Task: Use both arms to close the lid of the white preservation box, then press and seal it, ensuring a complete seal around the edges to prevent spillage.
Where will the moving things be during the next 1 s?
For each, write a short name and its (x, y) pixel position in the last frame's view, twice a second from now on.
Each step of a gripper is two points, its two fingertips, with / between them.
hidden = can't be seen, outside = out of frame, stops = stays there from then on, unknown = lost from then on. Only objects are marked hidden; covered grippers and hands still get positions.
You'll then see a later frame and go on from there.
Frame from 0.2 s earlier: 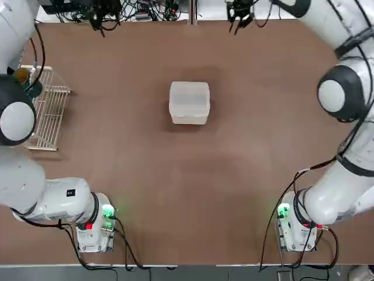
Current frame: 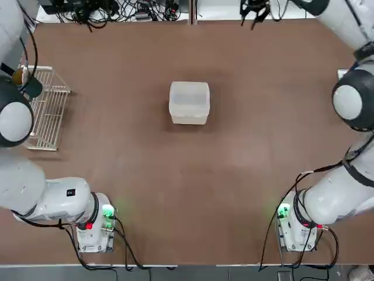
right gripper: (242, 26)/(252, 30) (290, 11)/(310, 17) (315, 10)/(338, 12)

